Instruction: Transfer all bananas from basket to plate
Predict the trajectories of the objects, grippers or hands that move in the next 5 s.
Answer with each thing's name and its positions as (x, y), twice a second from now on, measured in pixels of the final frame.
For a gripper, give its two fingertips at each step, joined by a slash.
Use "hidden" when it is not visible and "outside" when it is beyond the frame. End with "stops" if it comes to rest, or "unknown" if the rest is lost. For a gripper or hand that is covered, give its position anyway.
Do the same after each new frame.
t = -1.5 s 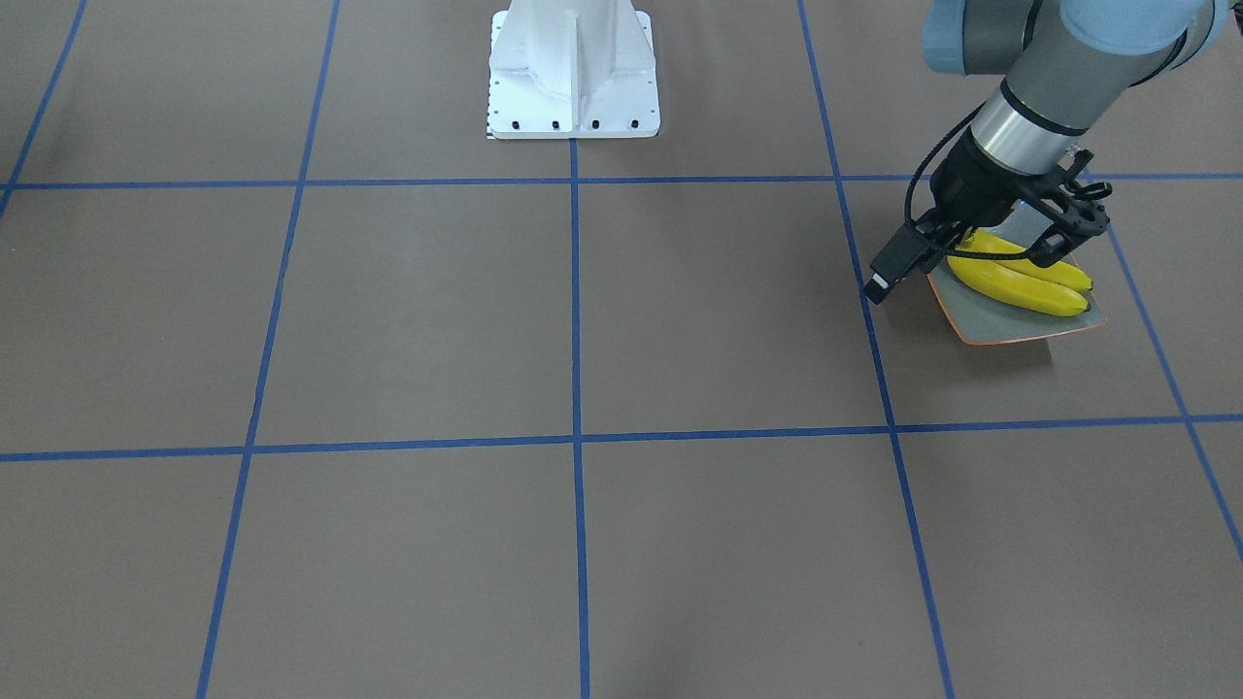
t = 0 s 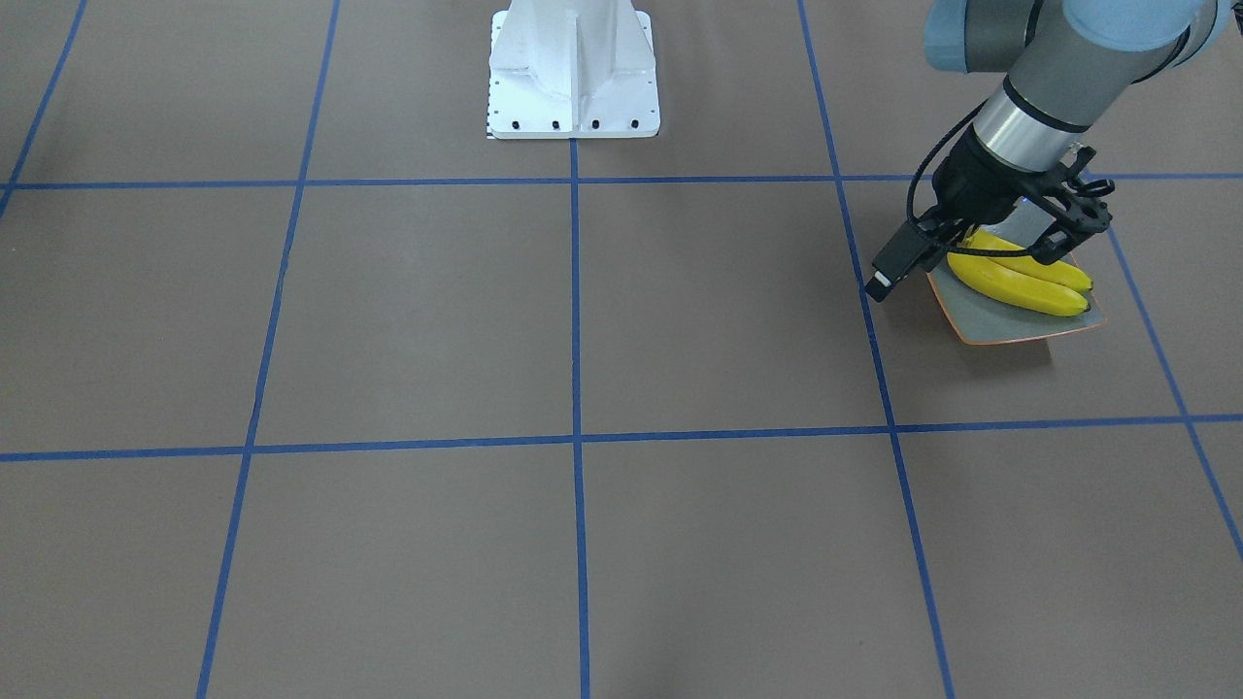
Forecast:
yellow banana: hidden hidden hidden hidden hidden hidden hidden (350, 489) (420, 449) (546, 378) (601, 347)
robot's left gripper: (921, 269)/(874, 295) (918, 267)/(872, 292) (916, 266)/(868, 291) (914, 267)/(867, 292) (905, 277)/(857, 303) (868, 322)/(818, 344) (852, 354)/(800, 375) (820, 370)/(766, 385) (772, 373)/(722, 376) (709, 349)/(658, 332) (669, 336)/(617, 309)
robot's right gripper: outside outside outside outside outside outside outside (280, 467)/(255, 468) (484, 386)/(461, 393) (592, 311)/(569, 322) (617, 281)/(593, 296)

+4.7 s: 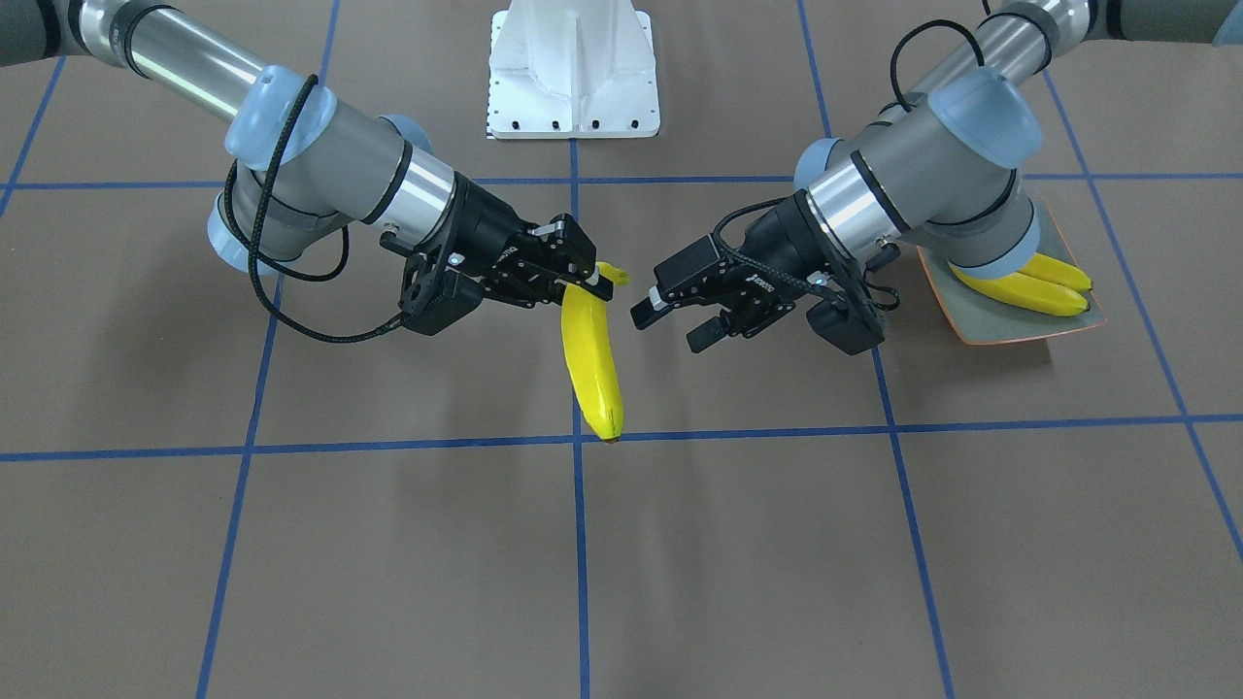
yellow banana: (592, 351) (606, 344) (620, 337) (630, 330) (641, 325) (695, 327) (768, 326) (860, 321) (952, 316) (985, 309) (1000, 303)
robot's left gripper: (691, 345)/(639, 322) (660, 331)/(607, 302) (647, 324)/(596, 296) (638, 320)/(594, 297) (619, 311)/(596, 299) (634, 310)/(615, 301) (805, 347)/(790, 346) (920, 340)/(908, 352) (945, 325)/(932, 343) (979, 311)/(961, 328) (994, 306)/(976, 323)
robot's right gripper: (608, 294)/(584, 306) (620, 278)/(596, 294) (633, 271)/(608, 289) (641, 265)/(617, 284) (642, 257)/(616, 278) (590, 224)/(542, 267) (484, 263)/(433, 302) (438, 303)/(387, 334) (431, 319)/(378, 346) stops

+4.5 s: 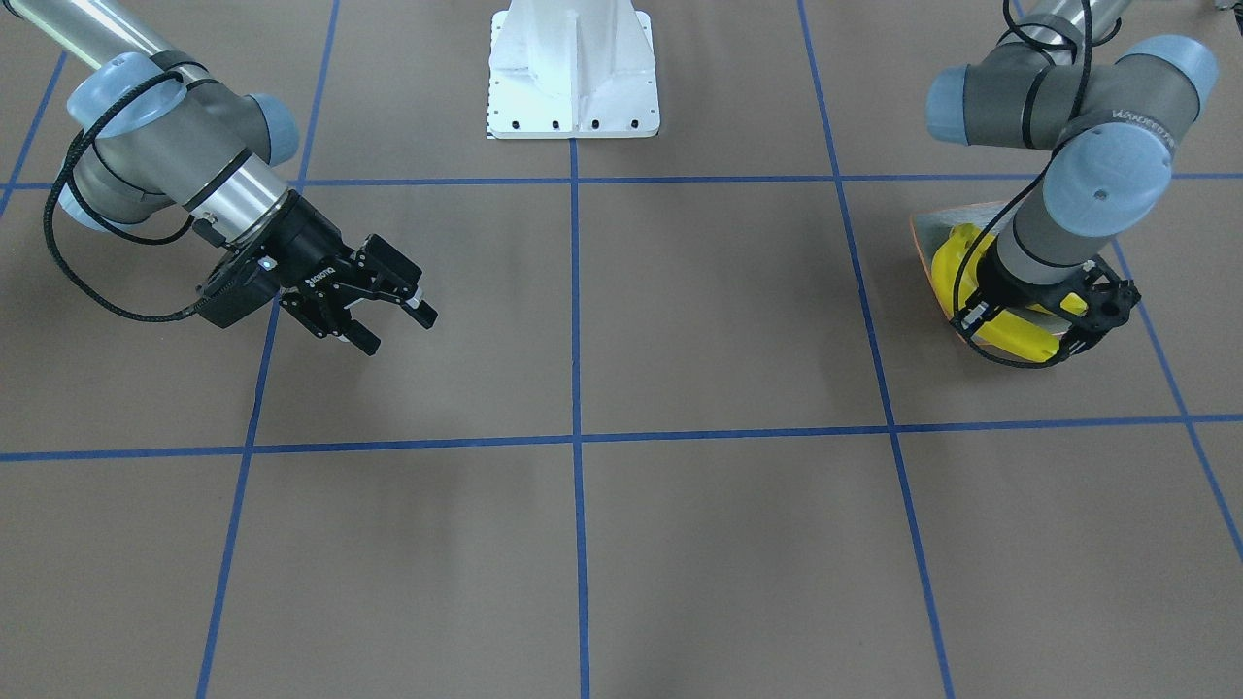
yellow banana: (989, 309) (1001, 303) (1012, 297) stops
robot's left gripper: (981, 311)/(963, 327) (996, 305)/(979, 322) (1010, 297)/(993, 316) (1016, 292)/(998, 312) (1034, 268)/(989, 317) (996, 280)/(944, 323) (956, 308)/(896, 338) (949, 322)/(884, 344) (945, 324)/(880, 345) (934, 324)/(871, 347) (932, 321)/(869, 344)
robot's right gripper: (431, 323)/(379, 348) (431, 323)/(379, 348) (433, 321)/(381, 347) (433, 322)/(380, 347) (432, 323)/(379, 348) (339, 356)/(285, 376) (38, 400)/outside outside outside outside outside

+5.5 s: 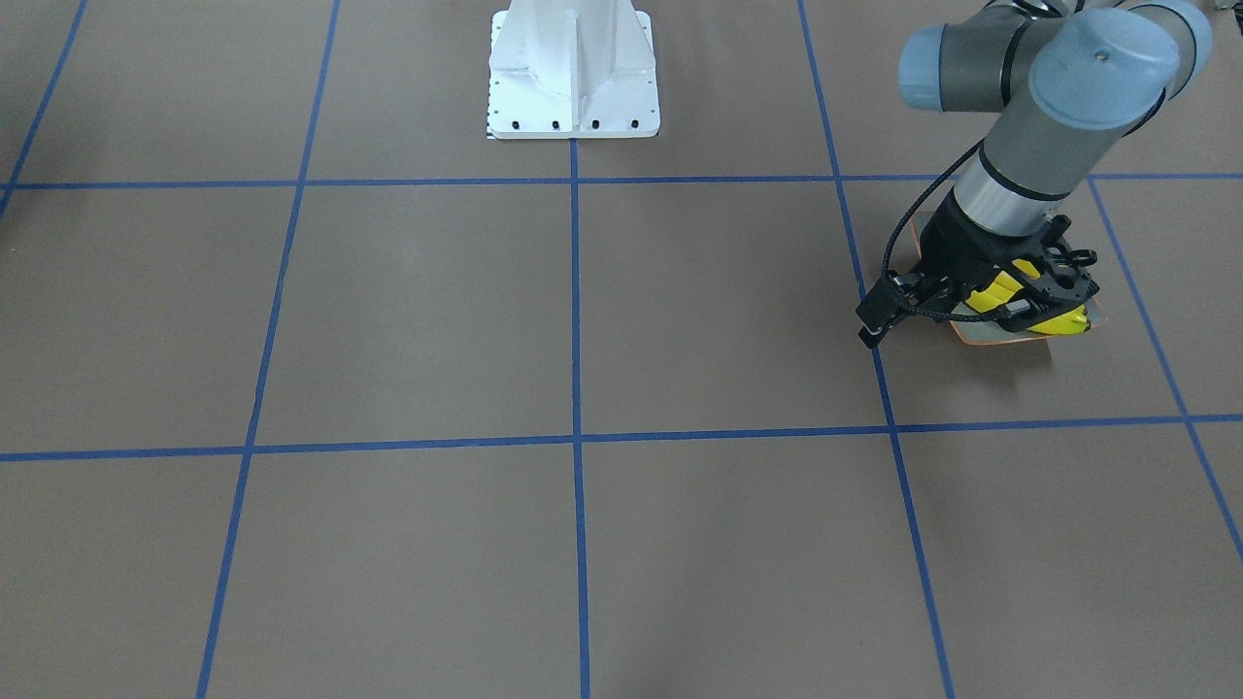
robot's left gripper: (931, 319)/(868, 341) (932, 317)/(869, 338) (933, 310)/(870, 331) (933, 306)/(870, 326) (932, 300)/(868, 319) (930, 294)/(867, 312) (927, 297)/(864, 316) (900, 326)/(837, 340) (851, 357)/(790, 365) (767, 360)/(714, 353) (698, 331)/(648, 308)
robot's right gripper: outside outside outside outside outside outside outside outside (189, 390)/(159, 392) (417, 306)/(390, 321) (556, 241)/(532, 261)

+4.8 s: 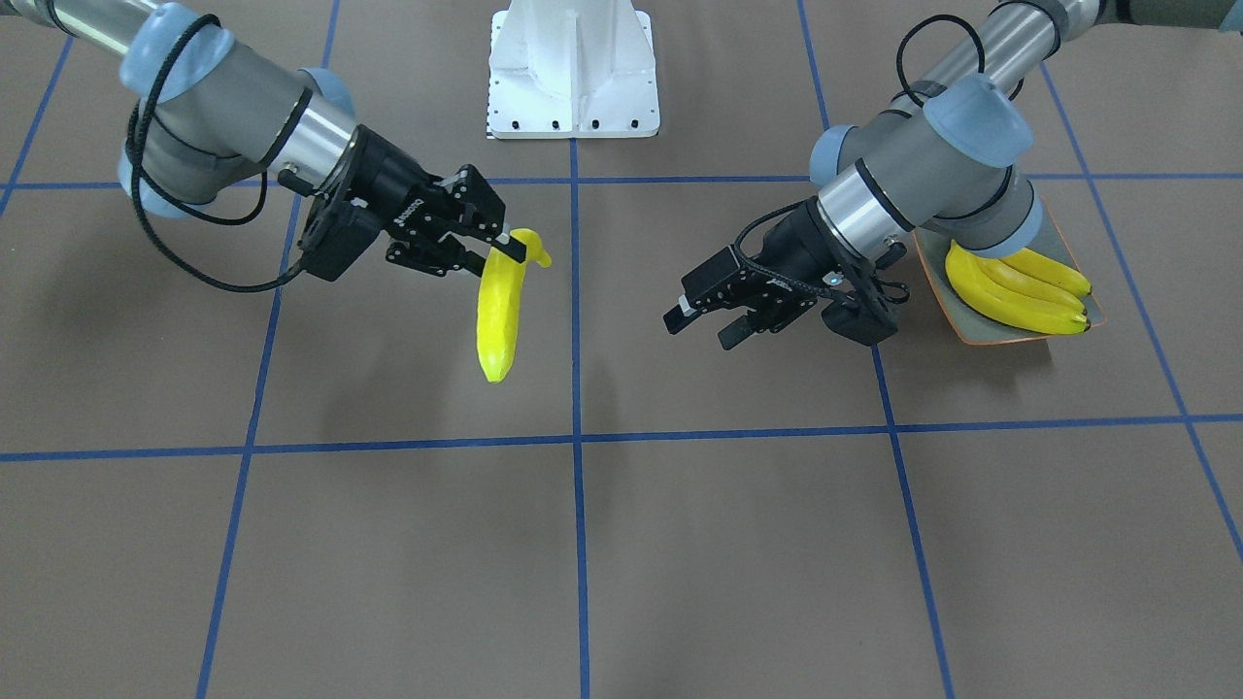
yellow banana: (501, 301) (540, 286) (579, 271) (599, 263) (610, 262) (678, 274) (747, 286) (822, 299) (954, 318) (964, 311) (974, 303)
robot's left gripper: (722, 344)/(672, 328) (664, 307)/(615, 273) (631, 280)/(584, 241) (618, 271)/(574, 235) (598, 261)/(576, 244) (595, 255)/(576, 241) (654, 292)/(638, 282) (810, 312)/(798, 308) (946, 336)/(937, 344) (1006, 325)/(990, 340) (991, 302)/(972, 321)
robot's right gripper: (522, 257)/(498, 276) (587, 228)/(563, 248) (609, 211)/(585, 232) (620, 201)/(597, 225) (621, 202)/(599, 226) (615, 187)/(576, 232) (533, 194)/(495, 248) (385, 268)/(346, 310) (310, 305)/(271, 337) (291, 317)/(252, 346) (274, 336)/(236, 361)

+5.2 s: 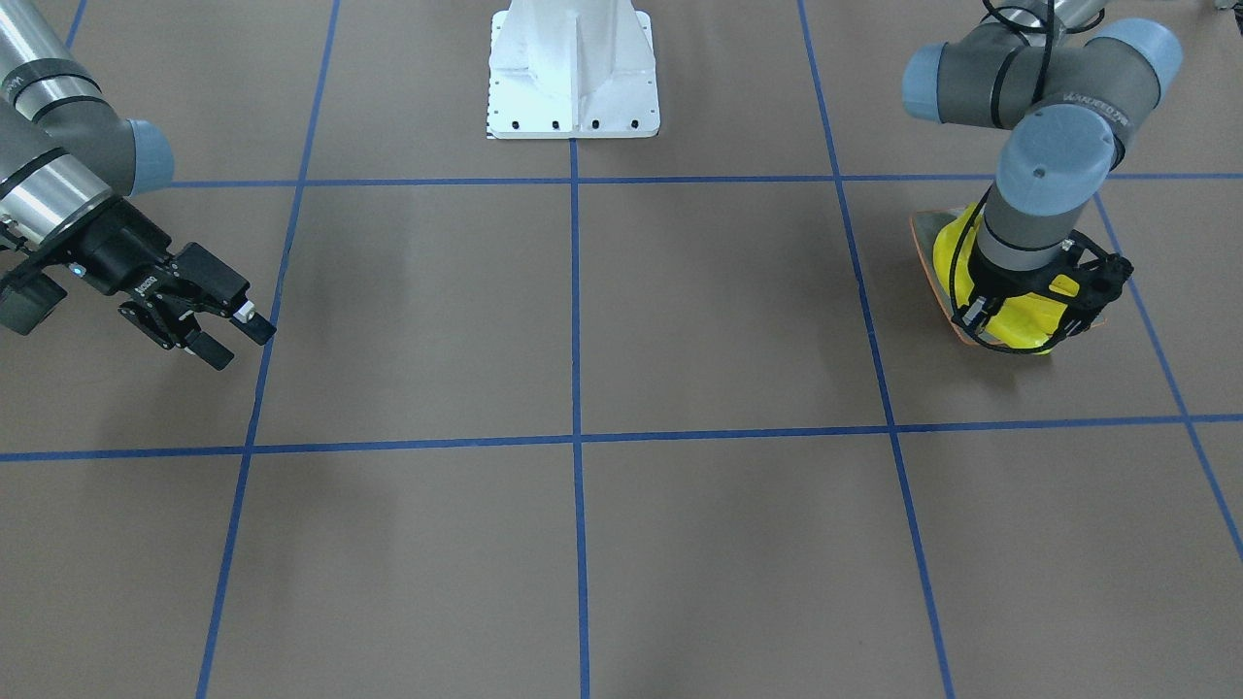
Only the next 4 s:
robot's left gripper: (993, 306)/(975, 326) (1015, 312)/(998, 333) (1021, 312)/(1004, 334) (1043, 298)/(1007, 345) (1058, 299)/(1010, 349) (1112, 323)/(1040, 351) (1210, 320)/(1125, 323) outside/(1190, 342) outside/(1214, 353)
robot's right gripper: (270, 340)/(231, 364) (267, 341)/(228, 365) (263, 339)/(225, 363) (257, 336)/(219, 359) (211, 348)/(171, 371) (53, 400)/outside outside outside outside

